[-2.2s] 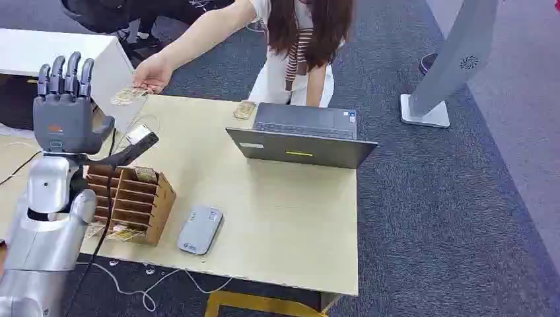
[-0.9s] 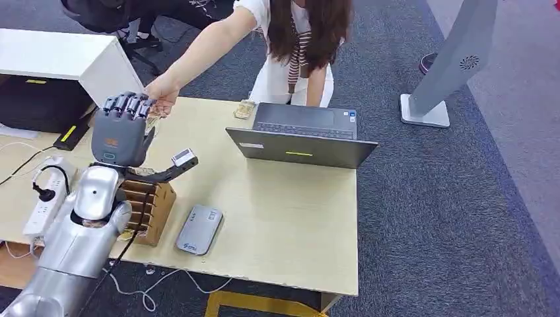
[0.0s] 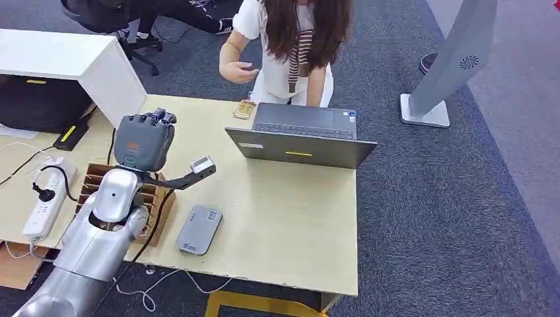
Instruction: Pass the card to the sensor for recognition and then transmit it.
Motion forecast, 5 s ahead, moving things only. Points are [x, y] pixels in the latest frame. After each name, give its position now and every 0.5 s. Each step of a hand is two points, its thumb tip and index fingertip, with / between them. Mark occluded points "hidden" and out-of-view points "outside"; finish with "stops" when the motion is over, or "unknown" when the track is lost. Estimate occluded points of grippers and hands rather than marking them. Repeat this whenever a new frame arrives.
yellow patterned card: hidden hidden hidden hidden hidden hidden hidden hidden hidden [227, 93] [235, 103]
robot hand: [168, 124]/[172, 116] [204, 183]/[208, 176] [209, 214]/[212, 206] [207, 219]/[208, 211] [200, 222]/[199, 213] [198, 218]/[196, 209] [190, 189]/[190, 181] [172, 132]/[173, 124] [155, 102]/[154, 94] [163, 113]/[163, 77] [188, 139]/[185, 84]
human hand on the right: [252, 65]/[259, 72] [277, 105]/[276, 111] [282, 104]/[281, 111] [282, 104]/[280, 111] [283, 104]/[281, 111] [280, 95]/[279, 103] [251, 67]/[255, 80] [175, 96]/[178, 112] [156, 94]/[160, 103] [191, 94]/[194, 101] [228, 104]/[226, 109]

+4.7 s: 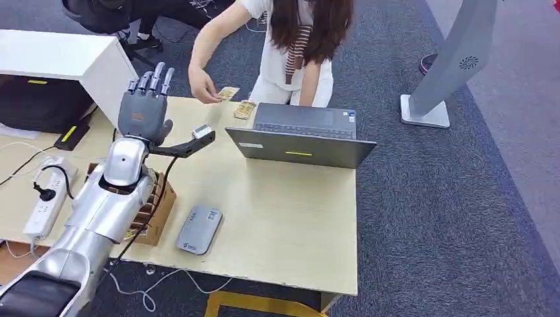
yellow patterned card: [227, 93] [241, 110] stops
robot hand: [170, 123]/[172, 69] [200, 149]/[194, 95] [183, 218]/[179, 164] [166, 257]/[162, 204] [151, 253]/[143, 200] [141, 254]/[130, 202] [135, 254]/[123, 202] [134, 250]/[121, 198] [135, 247]/[121, 196] [136, 246]/[123, 195] [137, 242]/[124, 200]
human hand on the right: [217, 95]/[220, 101] [235, 109]/[230, 115] [244, 108]/[240, 113] [250, 107]/[246, 112] outside outside outside outside outside outside outside
human hand on the left: outside outside outside outside outside outside [173, 4]/[177, 7] [172, 15]/[171, 19] [170, 22]/[167, 27] stops

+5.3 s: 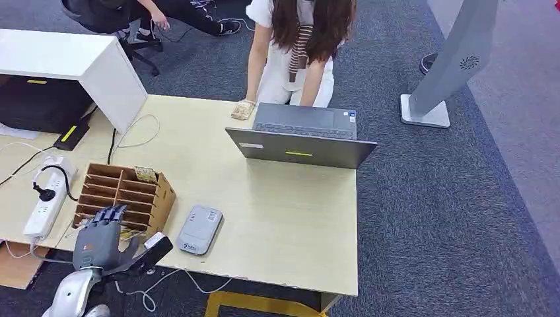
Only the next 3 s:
yellow patterned card: [124, 234] hidden hidden [125, 228] hidden [138, 110] hidden
wooden slotted card organizer: [124, 203] [115, 212] [110, 216] stops
robot hand: [137, 236]/[125, 208] [134, 230]/[130, 219] [132, 226]/[130, 217] [130, 209]/[128, 201] [127, 158]/[126, 149] [127, 109]/[126, 100] [132, 102]/[130, 93]
human hand on the right: outside outside outside outside [217, 84]/[216, 98] [143, 90]/[146, 109] [130, 98]/[136, 111]

